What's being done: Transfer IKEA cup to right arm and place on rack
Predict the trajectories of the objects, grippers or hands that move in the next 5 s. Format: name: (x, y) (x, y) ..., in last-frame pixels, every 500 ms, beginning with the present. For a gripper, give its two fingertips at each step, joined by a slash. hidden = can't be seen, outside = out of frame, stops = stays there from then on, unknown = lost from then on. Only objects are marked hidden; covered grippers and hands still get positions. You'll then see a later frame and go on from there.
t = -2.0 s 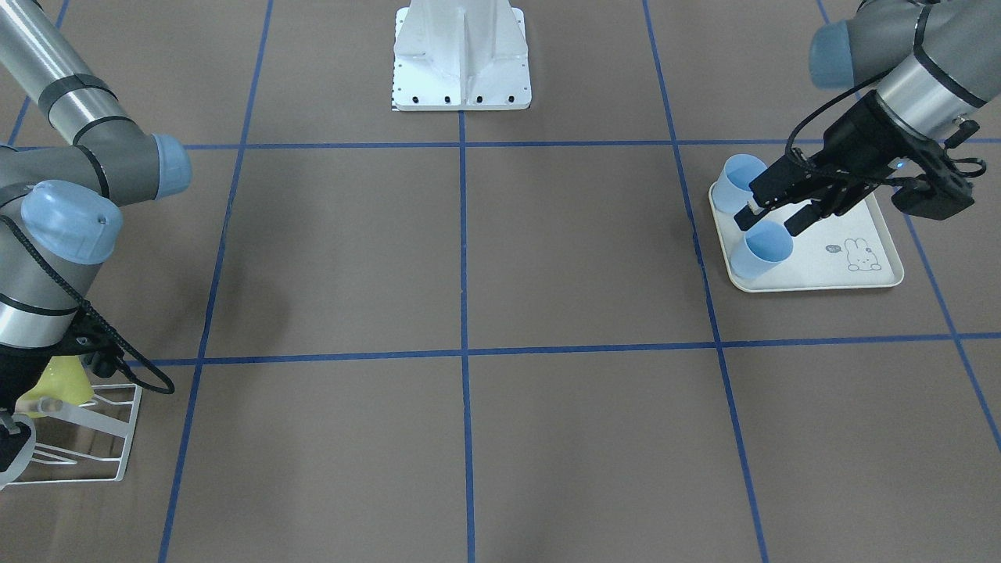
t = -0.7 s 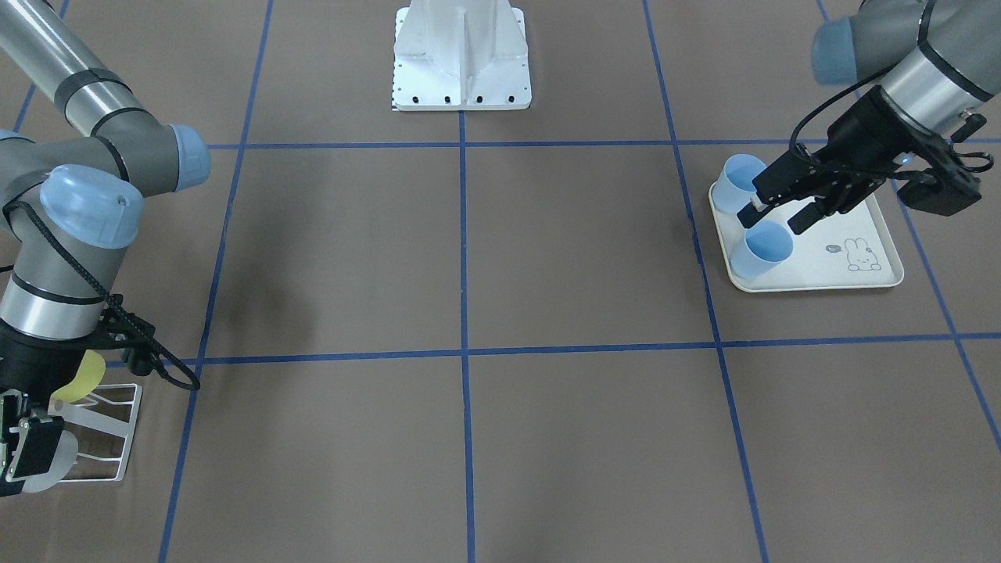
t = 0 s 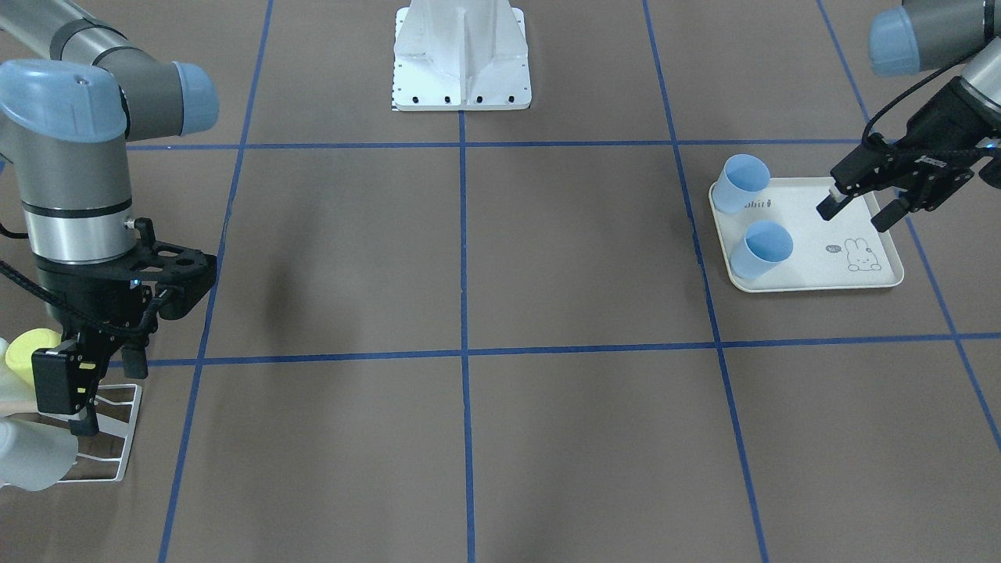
light blue cup: (762, 252) (762, 252) (762, 252) (761, 251) (759, 251) (766, 251) (781, 253) (757, 257) (693, 237) (633, 207) (583, 175)
robot's left gripper: (897, 226)/(845, 214) (928, 221)/(871, 218) (843, 227)/(790, 229) (808, 237)/(762, 241) (790, 245)/(769, 246) (775, 239)/(774, 239) (798, 244)/(796, 244) (787, 250)/(786, 250) (713, 228)/(712, 229) (646, 179)/(645, 179) (587, 145)/(586, 145)
robot's right gripper: (164, 363)/(104, 413) (265, 309)/(190, 347) (303, 276)/(237, 317) (306, 273)/(240, 315) (306, 273)/(241, 314) (306, 273)/(241, 314) (316, 268)/(253, 311) (361, 252)/(304, 297) (424, 227)/(373, 275) (483, 215)/(446, 266) (504, 198)/(475, 247)

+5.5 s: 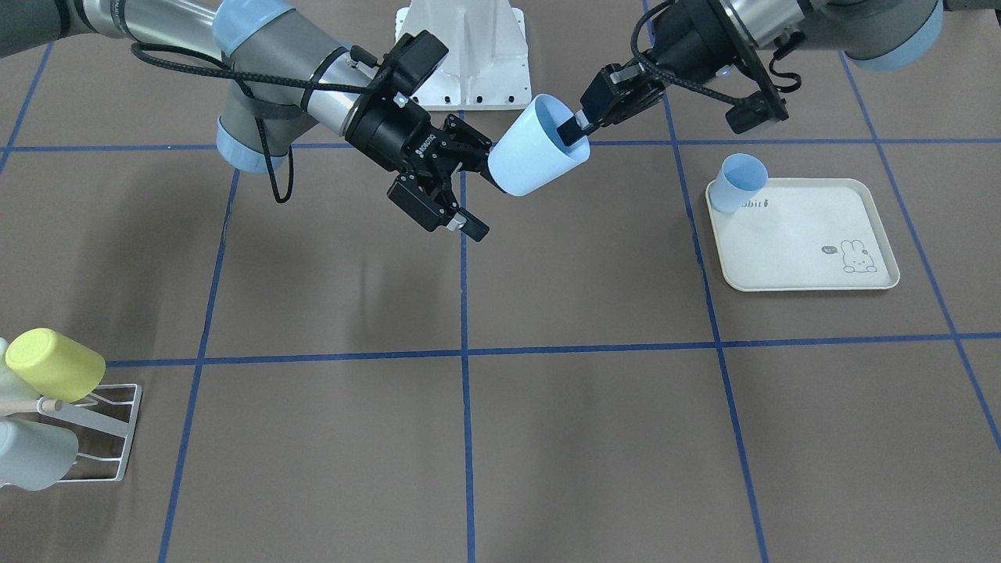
light blue cup: (536, 147) (523, 151) (518, 154) (518, 155) (517, 158) (511, 171) (454, 214) (214, 282) (34, 313) hidden hidden
robot's left gripper: (563, 139)/(562, 139) (550, 143)/(549, 143) (544, 147)/(543, 147) (544, 148)/(542, 148) (546, 147)/(536, 146) (589, 146)/(550, 140) (656, 185)/(618, 179) (692, 203)/(654, 198) stops
robot's right gripper: (510, 188)/(486, 232) (513, 178)/(492, 219) (519, 167)/(497, 207) (525, 165)/(502, 200) (522, 175)/(503, 203) (510, 193)/(491, 221) (438, 240)/(408, 269) (201, 295)/(159, 327) outside outside outside

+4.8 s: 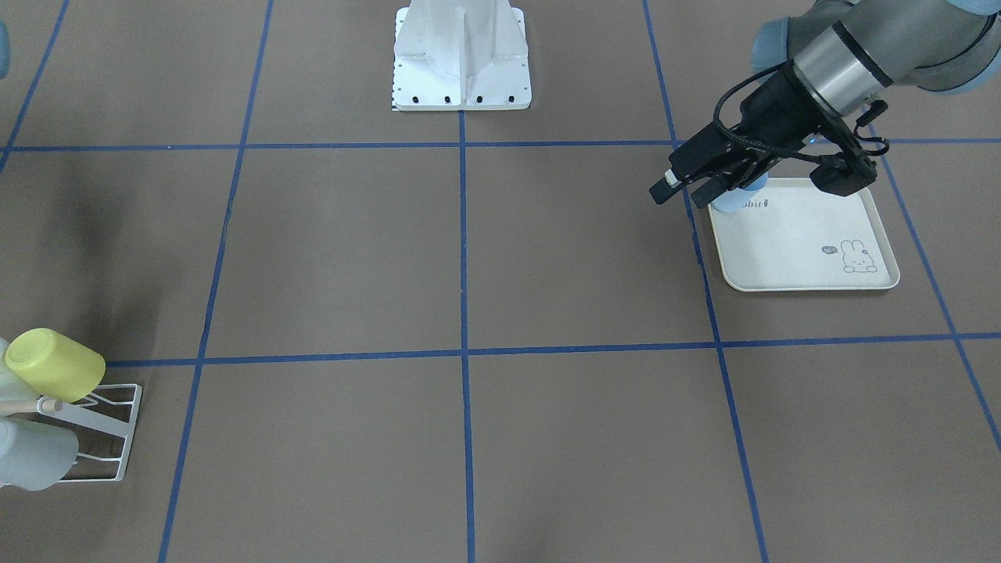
robot's left gripper: (692, 204)/(654, 198) (692, 204)/(654, 199) (693, 205)/(655, 200) (692, 205)/(654, 200) (692, 205)/(654, 200) (692, 206)/(654, 201) (708, 210)/(670, 204) (813, 226)/(771, 216) (880, 216)/(834, 208) (838, 202)/(793, 194) (803, 190)/(758, 182)
robot's right gripper: outside outside outside outside outside outside outside outside (81, 304)/(15, 338) (181, 273)/(110, 309) (228, 248)/(160, 284)

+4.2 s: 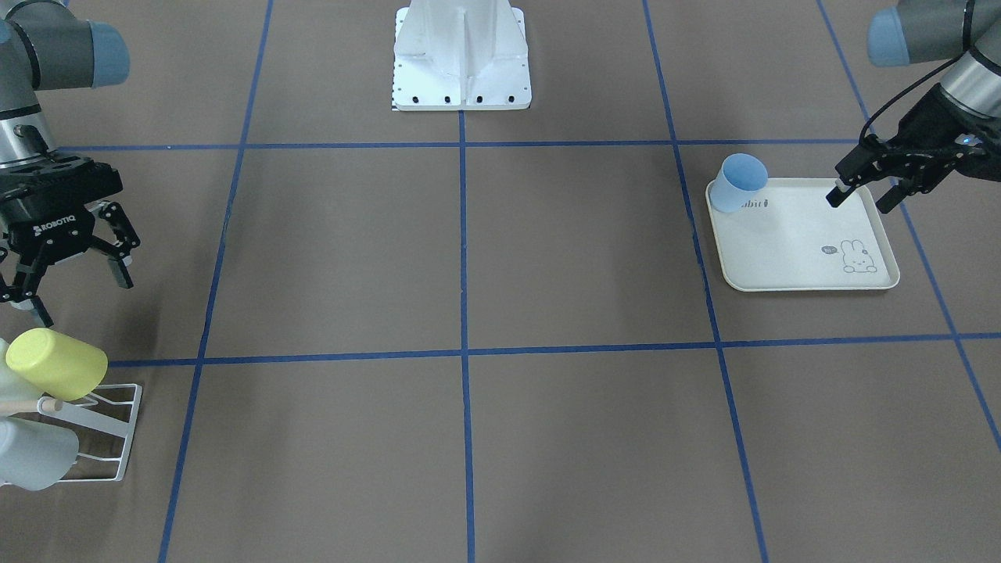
light blue cup: (738, 183) (738, 183) (738, 183) (738, 183) (737, 183) (742, 186) (754, 196) (691, 198) (628, 200) (583, 182) (540, 161)
robot's left gripper: (875, 211)/(828, 204) (818, 196)/(773, 188) (799, 188)/(755, 180) (778, 185)/(750, 179) (763, 182)/(756, 181) (768, 185)/(767, 184) (782, 201)/(781, 201) (712, 210)/(711, 210) (645, 186)/(644, 186) (570, 147)/(569, 147) (543, 133)/(542, 133)
robot's right gripper: (123, 290)/(49, 325) (208, 262)/(140, 298) (231, 246)/(163, 282) (233, 246)/(165, 282) (236, 246)/(169, 282) (240, 247)/(174, 283) (272, 244)/(208, 282) (329, 258)/(273, 304) (398, 235)/(350, 287) (460, 189)/(423, 235) (481, 165)/(453, 204)

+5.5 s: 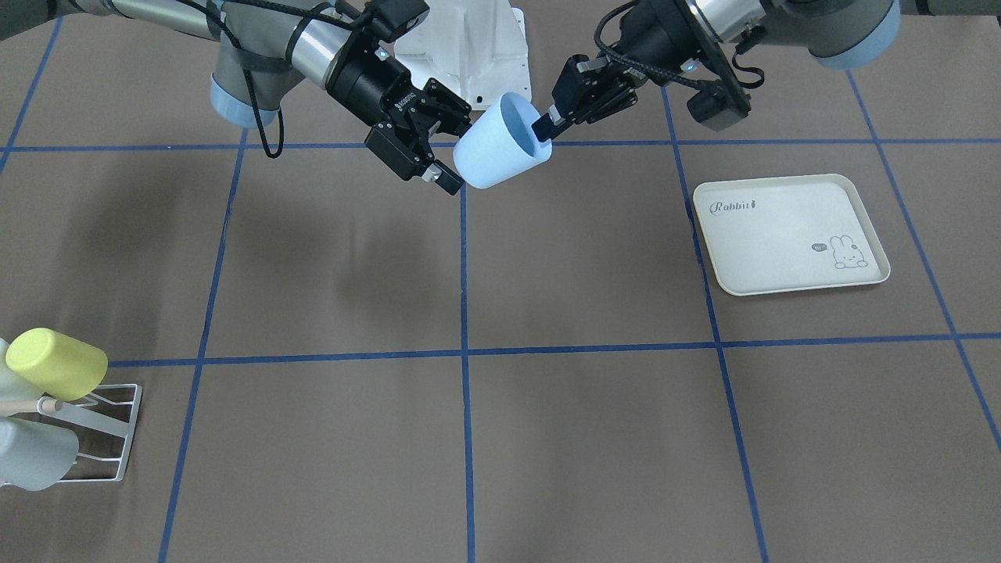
light blue cup: (500, 142) (496, 144) (491, 147) (485, 150) (478, 153) (434, 180) (356, 228) (277, 276) hidden hidden hidden
robot's left gripper: (538, 136)/(537, 136) (530, 139)/(529, 139) (521, 139)/(520, 138) (517, 139)/(515, 138) (536, 137)/(504, 128) (571, 149)/(529, 137) (655, 197)/(614, 187) (691, 208)/(650, 198) stops
robot's right gripper: (487, 152)/(461, 186) (487, 152)/(460, 184) (486, 155)/(461, 183) (486, 163)/(464, 184) (480, 171)/(458, 191) (467, 194)/(441, 216) (403, 237)/(370, 259) (256, 282)/(227, 304) (34, 318)/(15, 344) outside outside

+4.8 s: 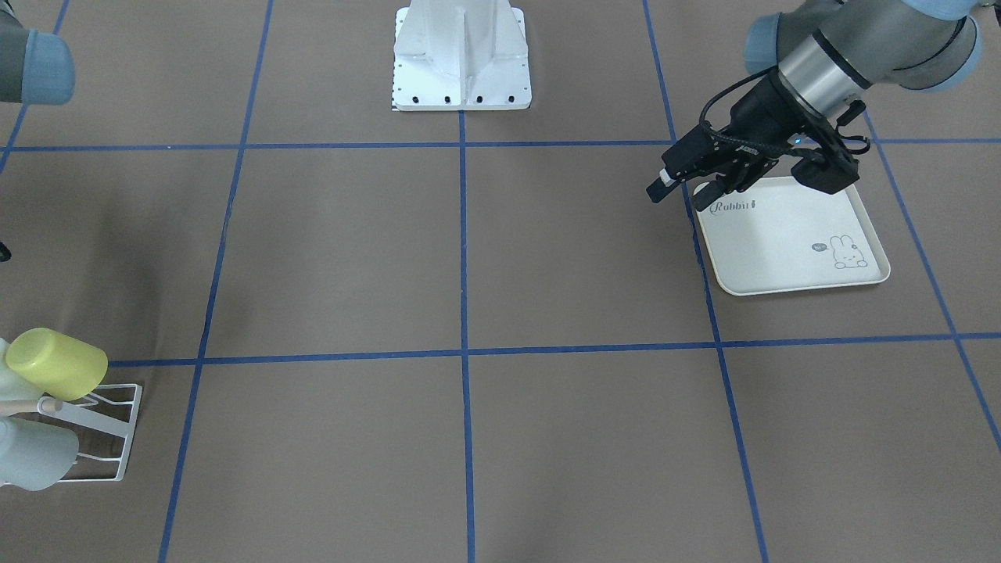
robot's left gripper: (692, 207)/(651, 198) (692, 207)/(651, 198) (691, 206)/(650, 197) (691, 206)/(650, 196) (691, 204)/(650, 194) (690, 204)/(649, 194) (690, 205)/(649, 195) (690, 205)/(649, 195) (690, 205)/(649, 195) (692, 204)/(651, 193) (722, 212)/(679, 200)

